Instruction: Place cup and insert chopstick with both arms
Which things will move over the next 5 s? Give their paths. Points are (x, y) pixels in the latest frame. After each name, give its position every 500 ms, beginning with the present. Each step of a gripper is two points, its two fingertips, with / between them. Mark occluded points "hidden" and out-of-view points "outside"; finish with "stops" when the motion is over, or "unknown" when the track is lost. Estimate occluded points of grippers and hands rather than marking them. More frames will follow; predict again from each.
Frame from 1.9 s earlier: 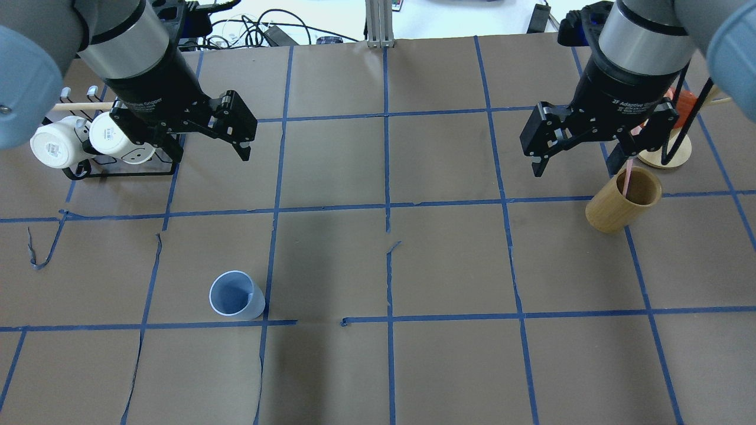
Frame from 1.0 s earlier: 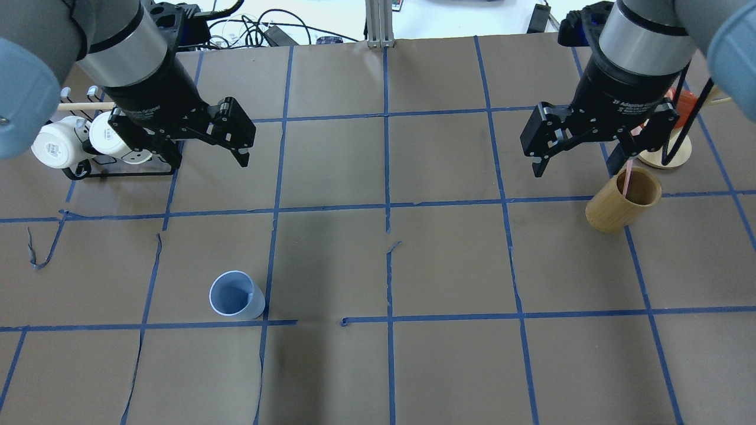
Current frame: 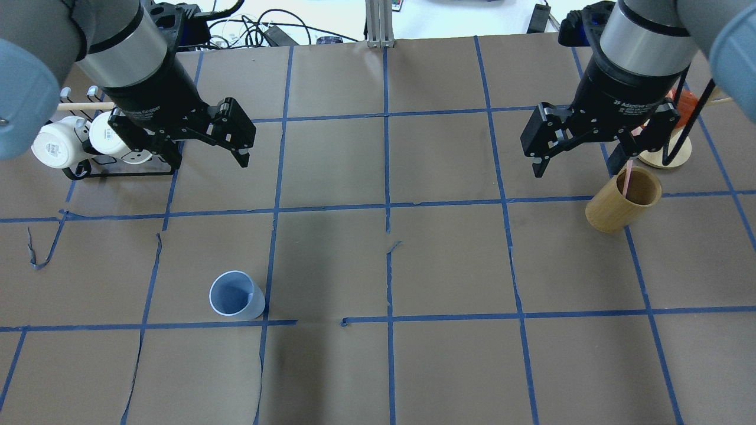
robot's left gripper: (182, 164)/(244, 162) (182, 164)/(244, 162) (182, 165)/(244, 162) (182, 166)/(244, 163) (183, 170)/(245, 167) (193, 199)/(251, 198) (220, 240)/(271, 240) (220, 254)/(268, 257) (223, 259)/(270, 262) (217, 262)/(267, 260) (227, 284)/(277, 277)
robot's right gripper: (539, 171)/(607, 169) (539, 171)/(607, 169) (539, 171)/(607, 169) (539, 171)/(607, 170) (552, 163)/(621, 159) (579, 133)/(644, 121) (616, 128)/(675, 116) (626, 139)/(679, 127) (617, 136)/(663, 127) (614, 137)/(653, 130) (624, 135)/(648, 132)

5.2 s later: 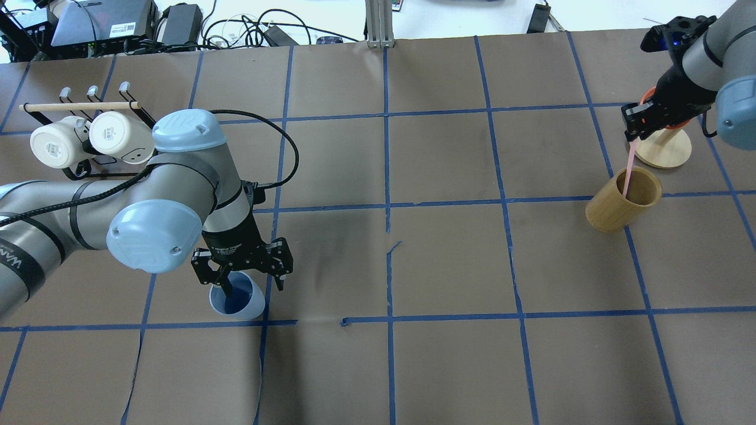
light blue cup: (237, 296) (238, 296) (241, 290) (259, 250) (317, 216) (364, 204) (388, 196) stops
pink chopstick: (627, 172) (627, 173) (630, 172) (647, 155) (671, 128) (661, 113) (634, 101) (587, 92) (529, 86) (463, 83) (437, 105)
robot's left gripper: (232, 292)/(279, 286) (249, 293)/(271, 290) (258, 287)/(260, 287) (271, 246)/(273, 245) (338, 205)/(340, 205) (401, 190)/(403, 189) (401, 187)/(403, 185) (386, 177)/(415, 162) (342, 145)/(393, 132) (230, 159)/(287, 159) (168, 169)/(225, 171)
robot's right gripper: (629, 135)/(642, 134) (634, 132)/(639, 132) (638, 126)/(643, 125) (659, 103)/(664, 103) (691, 64)/(697, 63) (688, 46)/(694, 45) (656, 35)/(662, 34) (602, 26)/(608, 26) (542, 15)/(548, 15) (474, 22)/(480, 22) (423, 60)/(429, 61)

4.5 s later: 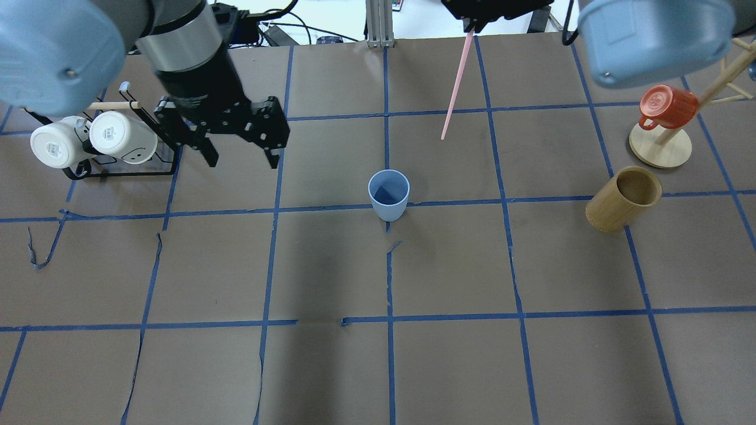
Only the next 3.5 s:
pink chopstick: (457, 83) (435, 107) (413, 131) (399, 154) (406, 172) stops
robot's left gripper: (220, 162)/(278, 162) (166, 169)/(224, 170) (175, 152)/(235, 151) (177, 150)/(237, 149) (175, 151)/(236, 150) (175, 153)/(236, 151) (175, 154)/(235, 153) (176, 161)/(236, 161)
robot's right gripper: (469, 26)/(475, 26) (420, 63)/(426, 63) (405, 84)/(411, 85) (407, 100)/(412, 100) (389, 87)/(430, 92) (420, 66)/(477, 74) (502, 107)/(565, 111) (523, 128)/(588, 131)

